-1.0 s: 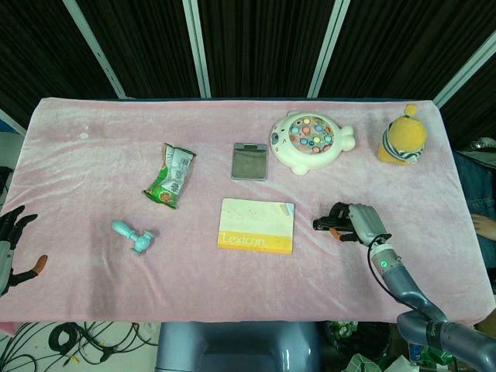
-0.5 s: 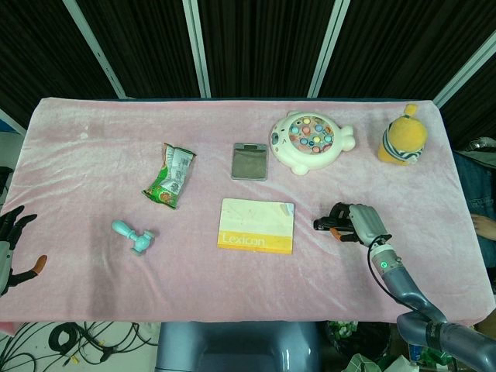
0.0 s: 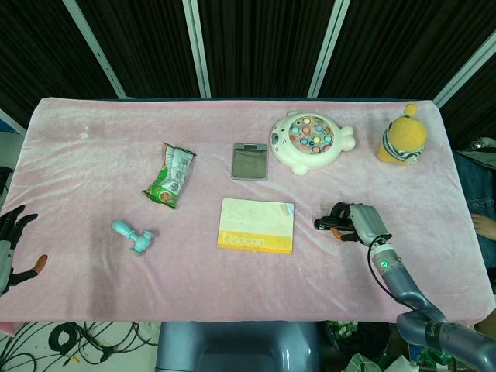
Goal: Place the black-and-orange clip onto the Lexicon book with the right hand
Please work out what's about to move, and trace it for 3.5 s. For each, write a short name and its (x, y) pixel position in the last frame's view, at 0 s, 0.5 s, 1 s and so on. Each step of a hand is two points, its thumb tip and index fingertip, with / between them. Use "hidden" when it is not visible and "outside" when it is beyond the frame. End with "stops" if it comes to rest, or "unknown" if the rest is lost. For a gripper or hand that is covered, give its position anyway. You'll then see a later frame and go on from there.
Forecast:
black stapler-like clip: (336, 223) (333, 222) (311, 229) (277, 221) (265, 215) (260, 217) stops
right robot hand: (332, 229)/(329, 219) (330, 227)/(326, 218) (306, 235)/(305, 223) (271, 226)/(270, 215) (259, 221)/(258, 210) (254, 222)/(253, 211) (254, 224)/(253, 206) (261, 223)/(261, 184)

